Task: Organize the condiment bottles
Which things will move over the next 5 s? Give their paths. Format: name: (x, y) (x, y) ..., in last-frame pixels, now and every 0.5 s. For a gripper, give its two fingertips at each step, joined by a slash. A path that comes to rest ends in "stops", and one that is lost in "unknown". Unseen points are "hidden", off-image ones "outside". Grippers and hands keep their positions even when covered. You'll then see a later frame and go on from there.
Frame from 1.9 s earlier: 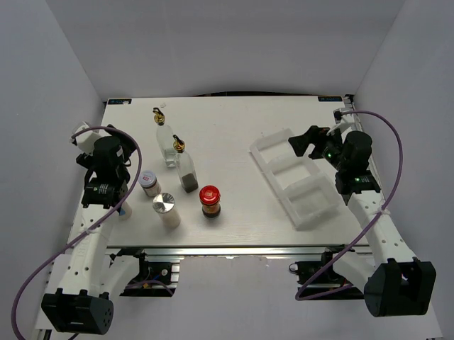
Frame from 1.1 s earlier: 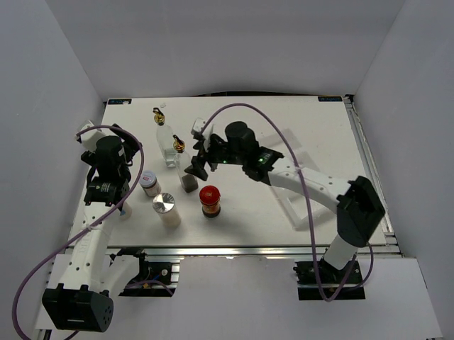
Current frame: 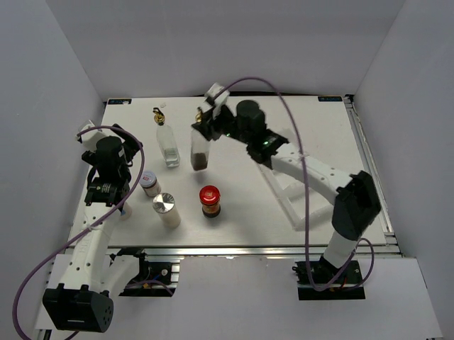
glass pourer bottle with dark contents: (200, 144) (287, 107) (278, 112) (282, 116) (285, 121) (286, 128) (288, 131) stops
clear glass pourer bottle: (166, 141) (166, 141) (166, 141) (166, 141) (166, 141) (166, 141) (166, 141) (166, 141) (166, 141) (166, 141) (180, 130)
robot's left gripper: (111, 153)/(130, 136) (112, 154)/(132, 137) (113, 154)/(133, 138) (113, 154)/(133, 138) (113, 154)/(133, 138) (114, 152)/(134, 137) (119, 148)/(140, 135) (146, 138)/(168, 133) (149, 122)/(172, 121) (158, 119)/(173, 119) (170, 113)/(179, 114)
robot's right gripper: (192, 124)/(199, 116) (272, 78)/(282, 72) (275, 92)/(283, 86) (279, 92)/(286, 86) (281, 100)/(287, 93) (282, 110)/(287, 102) (283, 117)/(287, 109) (284, 120)/(295, 102) (287, 114)/(300, 94) (298, 100)/(318, 80) (331, 93)/(363, 83)

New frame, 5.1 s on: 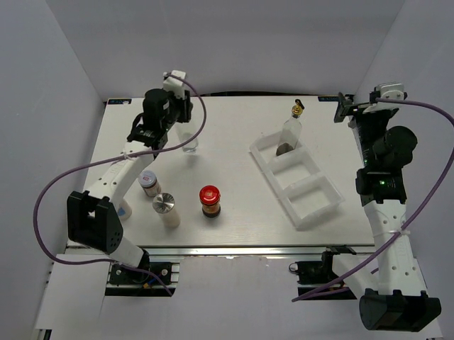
clear glass pourer bottle: (185, 126) (236, 122) (264, 133) (269, 134) (273, 135) stops
robot's left gripper: (184, 102)/(193, 105) (241, 92)/(249, 95) (272, 106)/(280, 110) (279, 108)/(286, 113) (275, 108)/(292, 118) (277, 109)/(296, 121) (268, 102)/(289, 114) (182, 128)/(208, 124) (125, 162)/(146, 145) (115, 171)/(135, 153) (115, 171)/(134, 152)
robot's right gripper: (341, 92)/(374, 87) (362, 92)/(396, 95) (363, 93)/(397, 96) (362, 96)/(396, 99) (360, 96)/(394, 99) (356, 97)/(389, 98) (336, 106)/(368, 100) (259, 143)/(273, 118) (190, 208)/(190, 184) (165, 216)/(166, 193) (161, 215)/(163, 196)

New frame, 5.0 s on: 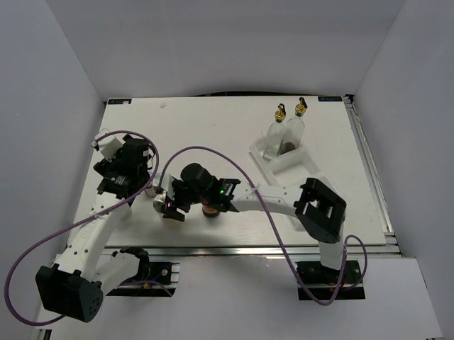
silver-lidded beige shaker: (167, 210) (218, 158) (289, 151) (305, 154) (299, 164) stops
white shaker with blue label: (116, 203) (116, 203) (116, 203) (116, 203) (116, 203) (116, 203) (116, 203) (116, 203) (117, 201) (133, 170) (190, 149)
robot's left gripper: (115, 171)/(134, 152) (119, 167)/(138, 149) (122, 166)/(142, 149) (122, 168)/(141, 151) (117, 177)/(136, 158) (112, 187)/(132, 168) (109, 197)/(129, 179) (102, 205)/(119, 185) (102, 204)/(112, 190) (106, 168)/(118, 154) (180, 132)/(198, 128)
robot's right gripper: (162, 215)/(164, 196) (187, 157)/(199, 138) (284, 139)/(306, 136) (300, 139)/(320, 139) (295, 152)/(313, 152) (293, 147)/(315, 146) (296, 144)/(320, 143) (297, 143)/(321, 140) (298, 143)/(322, 141) (312, 141)/(337, 144) (331, 144)/(354, 154)

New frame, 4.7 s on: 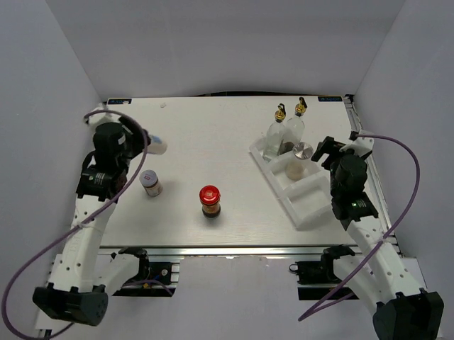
white shaker with blue label: (148, 142) (220, 153) (273, 161) (285, 165) (286, 168) (286, 169) hidden hidden (286, 169) stops
red-lidded sauce jar: (210, 201) (210, 201) (210, 201) (210, 201) (210, 201) (210, 201) (210, 201) (210, 201) (209, 200) (211, 198) (253, 186)
robot's left gripper: (130, 142)/(145, 131) (225, 137)/(243, 140) (270, 147)/(285, 154) (280, 152)/(295, 159) (280, 152)/(297, 160) (275, 148)/(297, 158) (222, 129)/(249, 133) (137, 169)/(159, 155) (127, 180)/(145, 163) (130, 181)/(148, 164) (132, 179)/(150, 163)
robot's right gripper: (321, 143)/(345, 150) (340, 147)/(362, 159) (348, 147)/(369, 161) (348, 149)/(368, 162) (344, 149)/(365, 161) (333, 138)/(357, 145) (283, 153)/(301, 139) (222, 209)/(229, 187) (206, 206)/(212, 185) (197, 200)/(204, 184) (245, 180)/(262, 169)

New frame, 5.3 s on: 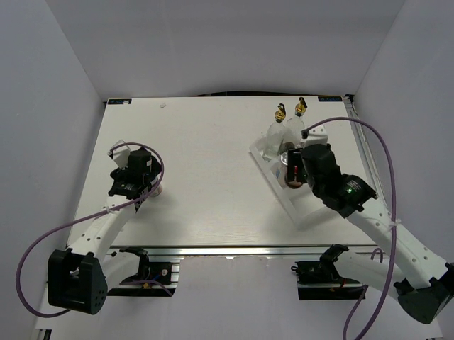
red-lidded sauce jar: (298, 173) (321, 179) (323, 190) (322, 188) (322, 188) stops
small white-lidded spice jar: (150, 183) (150, 183) (150, 183) (150, 183) (150, 183) (152, 183) (161, 180) hidden hidden (304, 196) (304, 196)
robot's left gripper: (134, 179)/(153, 164) (135, 180)/(154, 165) (136, 180)/(154, 166) (138, 181)/(156, 167) (139, 183)/(158, 169) (142, 186)/(157, 174) (159, 179)/(175, 172) (258, 171)/(274, 181) (300, 179)/(314, 192) (300, 184)/(314, 197) (301, 184)/(315, 197)
robot's right gripper: (289, 166)/(310, 163) (315, 168)/(336, 170) (317, 178)/(338, 182) (315, 177)/(335, 182) (316, 175)/(339, 182) (320, 161)/(344, 170) (324, 157)/(348, 167) (336, 147)/(360, 160) (360, 146)/(381, 162) (359, 146)/(381, 162) (355, 148)/(376, 163)

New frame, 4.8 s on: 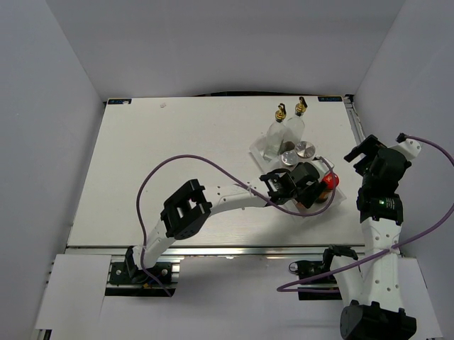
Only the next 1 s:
robot's left gripper: (300, 185)/(314, 197) (302, 183)/(317, 196) (294, 173)/(314, 189)

